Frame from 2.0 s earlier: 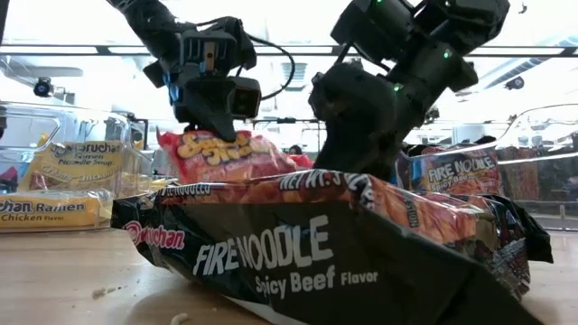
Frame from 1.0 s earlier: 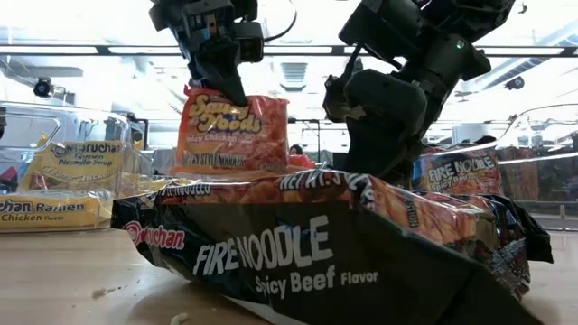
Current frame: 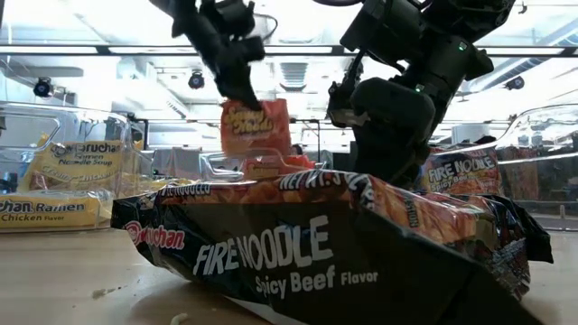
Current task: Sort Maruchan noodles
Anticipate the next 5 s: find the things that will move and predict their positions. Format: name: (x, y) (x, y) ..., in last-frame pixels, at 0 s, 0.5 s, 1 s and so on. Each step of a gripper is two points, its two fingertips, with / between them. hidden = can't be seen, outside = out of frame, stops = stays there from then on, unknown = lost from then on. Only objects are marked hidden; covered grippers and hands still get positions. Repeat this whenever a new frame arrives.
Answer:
red Saucy Noods packet: (256, 129) (254, 152) (256, 172) (256, 179) (254, 182) stops
robot's left gripper: (259, 111)/(259, 109) (258, 136)/(256, 136) (268, 159)/(265, 158) (267, 169)/(266, 170) (269, 147)/(269, 149) (268, 108)/(272, 106) (247, 68)/(248, 53) (239, 29)/(232, 1) outside (202, 21)/outside (193, 56)/(177, 8)
robot's right gripper: (340, 222)/(347, 227) (341, 223)/(348, 228) (344, 226)/(351, 230) (345, 227)/(352, 230) (346, 227)/(352, 231) (345, 227)/(351, 229) (325, 207)/(333, 213) (259, 117)/(272, 137) (285, 129)/(294, 145) (281, 104)/(302, 141) (296, 95)/(316, 139)

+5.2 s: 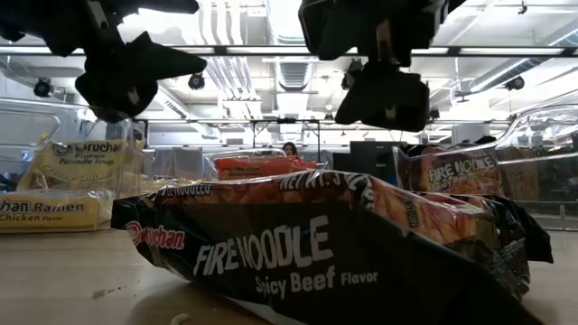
black Fire Noodle packet: (336, 246) (336, 246) (336, 246) (336, 246) (340, 248) (341, 233) (332, 188) (352, 188) (377, 199) (394, 206) (400, 213)
robot's left gripper: (196, 74)/(187, 25) (175, 24)/outside (9, 53)/outside (150, 135)/(104, 95) (212, 179)/(180, 180) (164, 256)/(95, 298) (142, 273)/outside (174, 263)/(119, 308) (187, 290)/outside (204, 292)/outside (225, 279)/outside
robot's right gripper: (316, 80)/(330, 132) (358, 58)/(365, 124) (421, 135)/(417, 180) (450, 224)/(449, 243) (425, 214)/(426, 235) (412, 203)/(413, 228) (367, 106)/(369, 168) (347, 63)/(352, 138) (365, 138)/(377, 198) (349, 141)/(360, 202) (360, 172)/(366, 215)

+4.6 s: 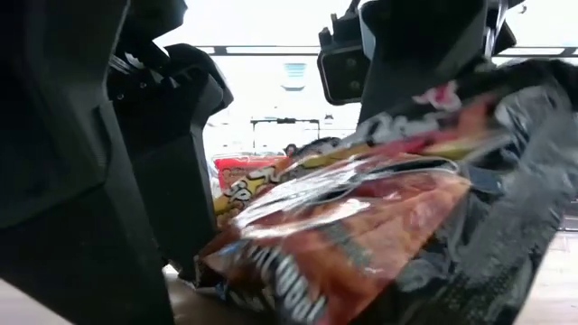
black Fire Noodle packet: (397, 208) (401, 215) (361, 204) (332, 200) (339, 131) (388, 84) (421, 82) (446, 86) (451, 89) (461, 106) (479, 128)
robot's left gripper: (210, 290)/outside (220, 272)/(198, 317) (215, 177)/(203, 196) (198, 134)/(192, 147) (169, 130)/(164, 142) (187, 123)/(191, 135) (223, 126)/(233, 139) (227, 126)/(236, 140) (233, 135)/(242, 149) (237, 138)/(247, 152) (242, 136)/(251, 151)
robot's right gripper: (352, 163)/(364, 221) (361, 168)/(365, 208) (374, 170)/(374, 207) (369, 149)/(366, 184) (374, 83)/(372, 113) (403, 60)/(403, 75) (444, 78)/(443, 86) (472, 75)/(468, 79) (477, 77)/(470, 81) (476, 96)/(467, 98) (504, 117)/(493, 118)

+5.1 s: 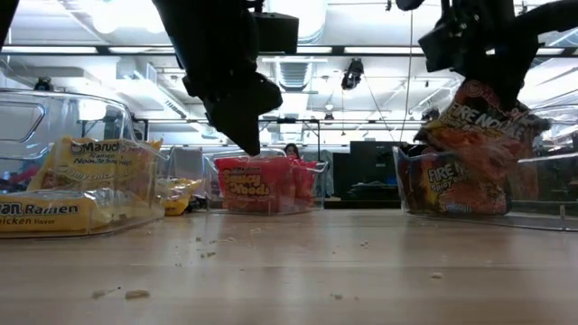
black Fire Noodle packet: (483, 133) (503, 157) (510, 184) (514, 199) stops
robot's left gripper: (244, 138)/(254, 152) (247, 140)/(256, 154) (251, 140)/(261, 154) (252, 141)/(261, 155) (254, 148)/(259, 163) (306, 162)/(315, 170) (457, 66)/(500, 17) (488, 88)/(553, 30) (447, 123)/(497, 81) (441, 108)/(504, 55) (359, 115)/(391, 80)
robot's right gripper: (507, 119)/(495, 120) (533, 138)/(521, 137) (531, 134)/(509, 134) (512, 124)/(497, 124) outside outside outside outside outside outside outside

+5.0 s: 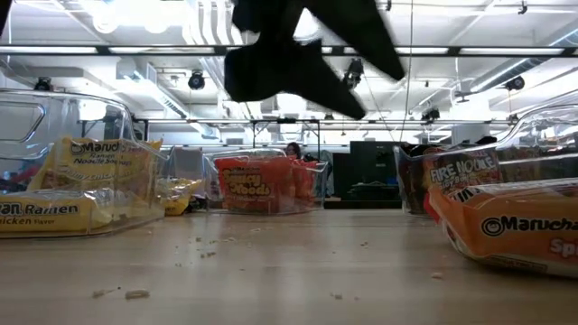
red Saucy Noods packet: (537, 227) (537, 227) (538, 212) (538, 187) (530, 184) (513, 180) (496, 176) (489, 178) (489, 177) (465, 140) (479, 161)
robot's left gripper: (359, 115)/(391, 80) (370, 141)/(387, 91) (372, 167)/(388, 119) (380, 156)/(396, 108) (381, 187)/(402, 141) (406, 190)/(429, 138) (403, 187)/(427, 130) (401, 192)/(423, 143) (407, 176)/(421, 143) (398, 133)/(397, 95) (416, 143)/(416, 115)
robot's right gripper: outside outside outside outside outside outside (573, 274)/(576, 281) (568, 271)/(569, 277) outside outside (545, 28)/(521, 82)

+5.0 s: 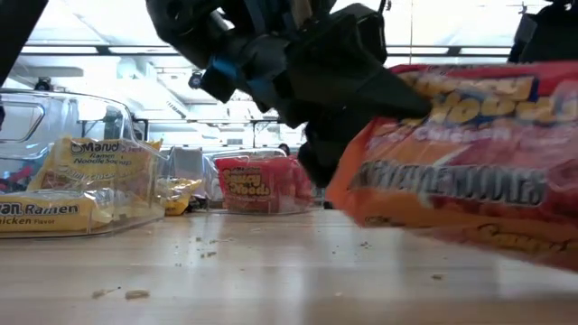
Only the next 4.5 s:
red Saucy Noods packet: (479, 161) (488, 140) (498, 119) (502, 109) (499, 116) (492, 121) (426, 94) (344, 80) (297, 83) (288, 101)
robot's left gripper: (416, 143)/(416, 115) (434, 125)/(435, 103) (450, 98)/(451, 76) (449, 100)/(452, 72) (373, 118)/(372, 83) (308, 111)/(321, 107) (266, 87)/(281, 95) (252, 98)/(263, 110) (224, 107)/(234, 120) (213, 117)/(222, 131)
robot's right gripper: (545, 28)/(521, 82) (515, 63)/(493, 112) (510, 73)/(491, 114) (508, 89)/(497, 112) (509, 104)/(501, 123) (481, 109)/(476, 126) (433, 71)/(432, 90) (337, 88)/(341, 98) (293, 74)/(298, 82) (284, 94)/(288, 101)

